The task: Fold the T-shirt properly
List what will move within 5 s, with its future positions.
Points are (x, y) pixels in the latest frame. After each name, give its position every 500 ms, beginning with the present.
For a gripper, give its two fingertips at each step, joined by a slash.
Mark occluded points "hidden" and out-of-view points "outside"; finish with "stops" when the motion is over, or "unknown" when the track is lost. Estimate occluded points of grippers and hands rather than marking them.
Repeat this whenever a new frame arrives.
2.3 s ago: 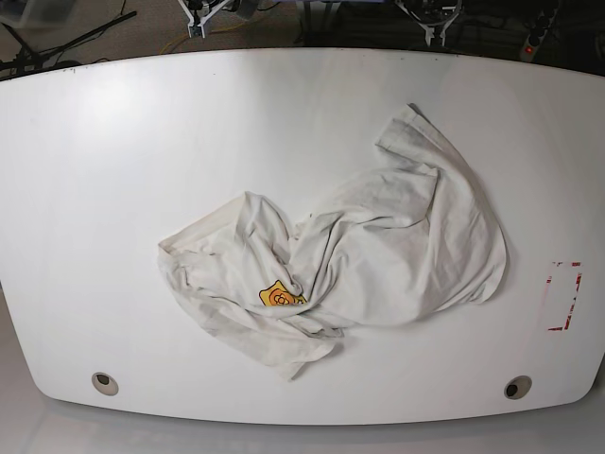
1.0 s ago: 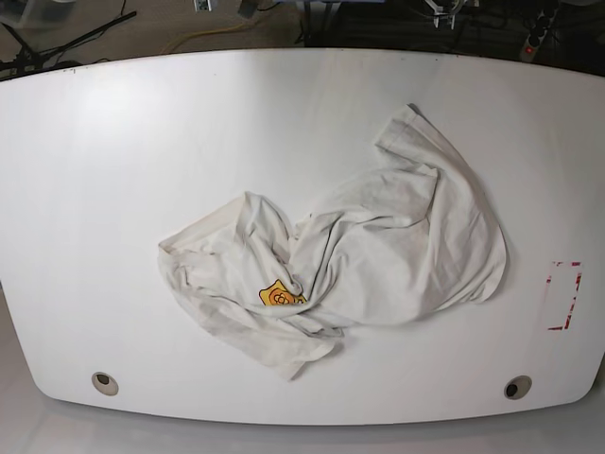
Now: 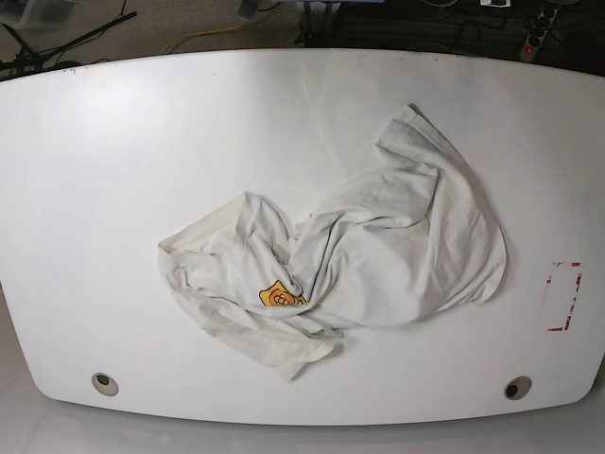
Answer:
robot's left gripper: (488, 11)/(446, 8) (511, 58)/(462, 53) (472, 113)/(421, 99) (427, 158)/(379, 129) (427, 143)/(383, 113) (412, 132)/(397, 122) (428, 122)/(427, 121) (445, 116)/(444, 115) (451, 113)/(450, 113) (451, 113)/(450, 113) (492, 119)/(491, 119)
robot's right gripper: outside (205, 52)/(187, 55) (212, 85)/(188, 89) (215, 99)/(188, 101) (212, 103)/(185, 105) (208, 128)/(181, 130) (207, 179)/(179, 187) (233, 181)/(209, 194) (249, 194)/(227, 205) (272, 203)/(257, 210) (200, 196)/(199, 196)

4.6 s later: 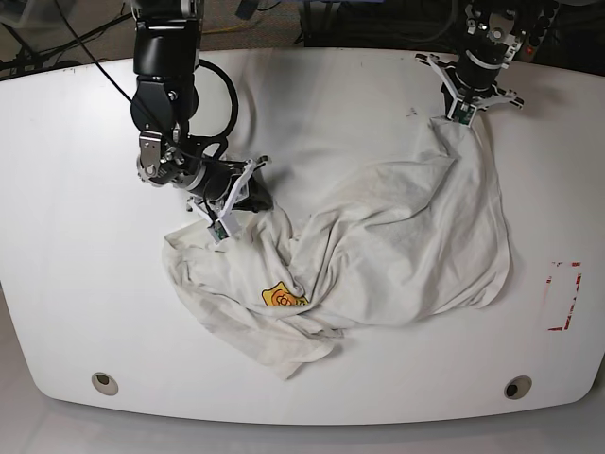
white printed T-shirt: (352, 254) (341, 249) (327, 236) (327, 236) (327, 236) (314, 230) (295, 222) (288, 209) (289, 201) stops
robot's left gripper: (454, 114)/(453, 114) (498, 120)/(497, 120) (514, 122)/(513, 122) (513, 125)/(512, 125) (508, 127)/(507, 126) (509, 130)/(507, 129) (524, 168)/(522, 167) (554, 169)/(553, 168) (524, 155)/(505, 146) (534, 135)/(499, 124) (517, 116)/(486, 105)
robot's right gripper: (264, 207)/(261, 208) (178, 194)/(177, 195) (127, 178)/(110, 180) (135, 158)/(109, 151) (168, 191)/(144, 184) (155, 181)/(152, 180) (105, 169)/(102, 170) (90, 157)/(86, 158) (118, 145)/(90, 146) (106, 129)/(75, 126) (107, 128)/(77, 125)

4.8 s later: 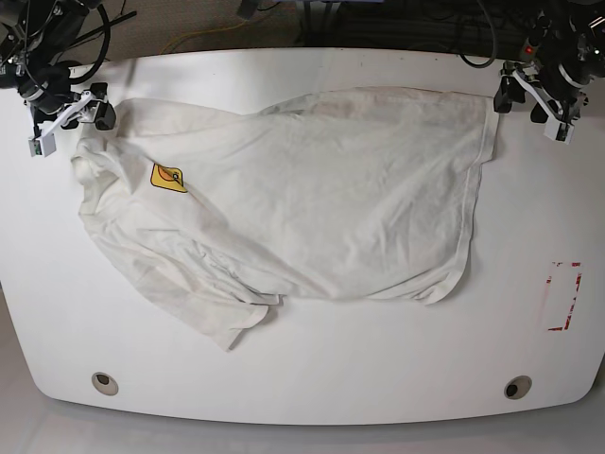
white printed T-shirt: (288, 201) (287, 201) (285, 201) (284, 198) (284, 196) (285, 192) (279, 203) (292, 252) (316, 315) (360, 392) (364, 381)
robot's left gripper: (532, 118)/(500, 109) (480, 117)/(451, 103) (459, 116)/(457, 115) (476, 118)/(474, 117) (476, 118)/(474, 117) (483, 118)/(481, 118) (493, 173)/(490, 172) (527, 278)/(525, 277) (559, 370)/(556, 369) outside outside
robot's right gripper: (107, 128)/(77, 125) (108, 122)/(77, 119) (107, 114)/(77, 110) (120, 112)/(93, 105) (119, 113)/(111, 109) (114, 106)/(113, 105) (84, 131)/(83, 131) (91, 232)/(91, 233) (71, 341)/(70, 341) outside (64, 435)/(63, 435)

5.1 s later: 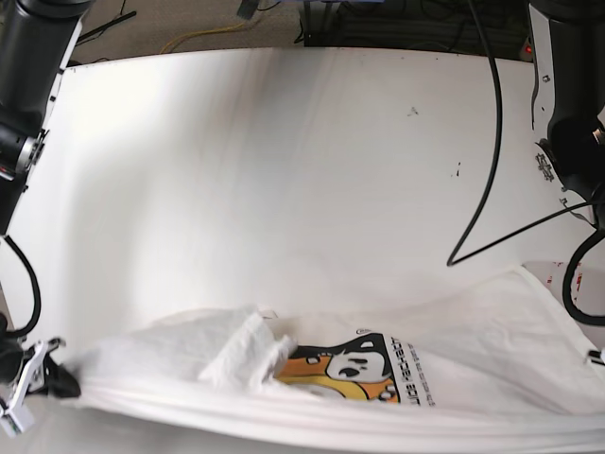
white printed T-shirt: (364, 378) (339, 297) (322, 227) (326, 202) (313, 228) (328, 295) (345, 363) (342, 381) (327, 301) (327, 249) (337, 212)
robot's left gripper: outside (586, 304)/(583, 303) (555, 164)/(553, 163) (540, 102)/(538, 101) (551, 191)/(548, 190) (544, 303)/(542, 302) outside outside (602, 369)/(599, 368) (571, 224)/(568, 223) (560, 127)/(557, 126)
robot's right gripper: (67, 410)/(66, 410) (94, 273)/(93, 274) (112, 171)/(111, 171) (120, 129)/(119, 129) (111, 188)/(110, 188) (78, 292)/(78, 292) (57, 413)/(56, 414) (48, 443)/(47, 443) (70, 317)/(69, 317) (99, 209)/(98, 210) (113, 144)/(112, 144)

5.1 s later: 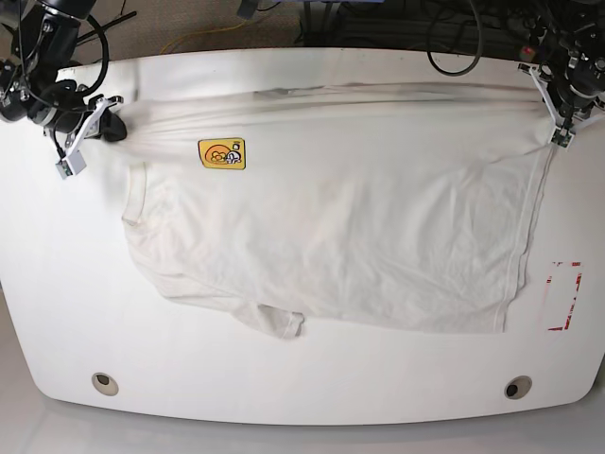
white printed T-shirt: (338, 205) (340, 190) (336, 194) stops
robot's left gripper: (563, 120)/(560, 119) (567, 108)/(546, 98) (561, 118)/(529, 103) (560, 133)/(531, 124) (567, 157)/(539, 148) (603, 184)/(574, 178) outside/(596, 200) (576, 242)/(542, 242) (542, 254)/(510, 257) (521, 265)/(490, 269) (557, 263)/(525, 266)
robot's right gripper: (116, 138)/(115, 138) (115, 132)/(81, 134) (98, 162)/(62, 162) (108, 198)/(74, 197) (132, 252)/(102, 245) (156, 251)/(128, 243) (158, 247)/(155, 247) stops

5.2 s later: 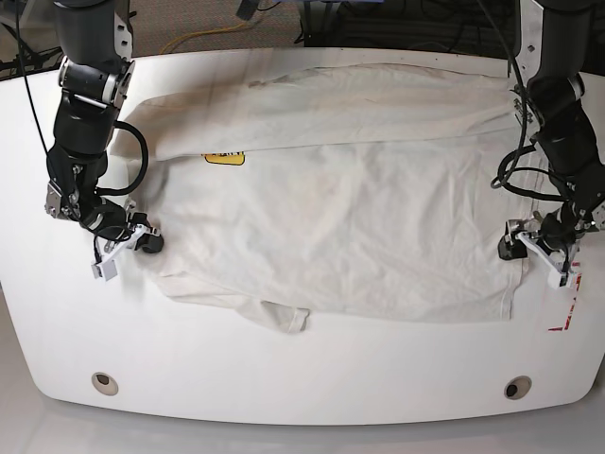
white printed T-shirt: (336, 195) (336, 195) (335, 196) (333, 199) (331, 202) (336, 274) (345, 393) (333, 369) (323, 281) (324, 238) (331, 219)
robot's left gripper: (541, 259)/(510, 262) (523, 270)/(492, 273) (504, 279)/(486, 281) (496, 279)/(494, 279) (512, 277)/(510, 277) (539, 333)/(537, 333) outside outside (560, 305)/(559, 305) (550, 205)/(548, 204) (564, 167)/(551, 160)
robot's right gripper: (158, 249)/(157, 249) (159, 249)/(158, 249) (159, 249)/(158, 249) (159, 249)/(158, 249) (146, 258)/(146, 258) (115, 333)/(114, 333) outside outside (100, 282)/(99, 282) (131, 204)/(130, 204) (151, 148)/(140, 152)

